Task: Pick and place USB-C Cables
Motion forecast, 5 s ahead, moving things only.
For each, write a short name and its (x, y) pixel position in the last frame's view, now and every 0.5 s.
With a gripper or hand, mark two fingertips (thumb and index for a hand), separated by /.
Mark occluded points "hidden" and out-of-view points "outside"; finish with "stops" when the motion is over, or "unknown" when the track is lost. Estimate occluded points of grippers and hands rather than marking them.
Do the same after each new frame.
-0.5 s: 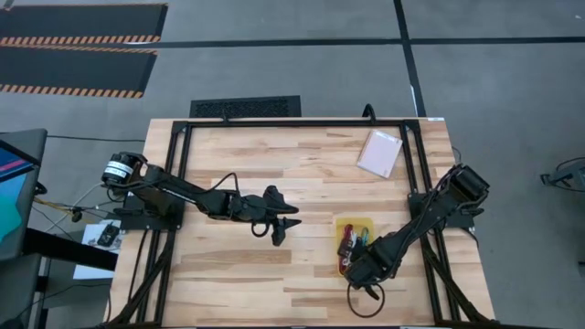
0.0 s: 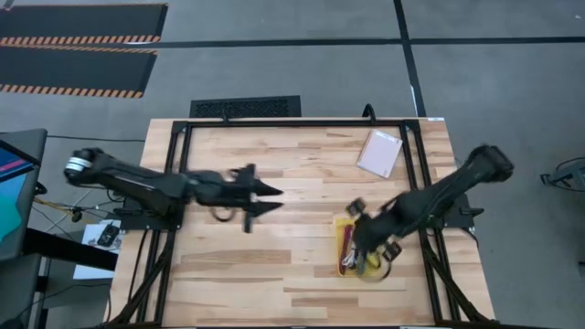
robot's left gripper: (287, 195)/(288, 205) (231, 172)/(231, 183) (223, 183)/(221, 192) (218, 184)/(216, 193) (224, 191)/(222, 201) (226, 203)/(222, 213) stops
robot's right gripper: (362, 240)/(356, 233) (377, 197)/(375, 188) (387, 187)/(386, 178) (385, 184)/(385, 176) (372, 185)/(373, 177) (368, 179)/(371, 172) stops

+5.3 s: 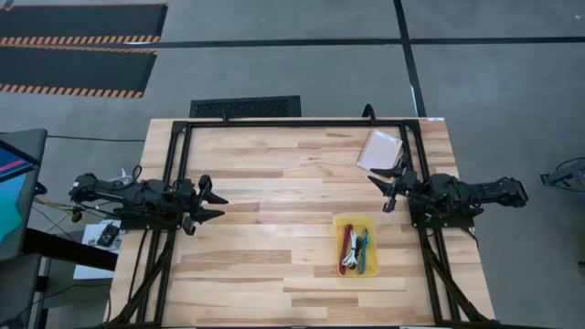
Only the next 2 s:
human hand: outside outside (541, 186)/(543, 196) (494, 102)/(496, 113) outside

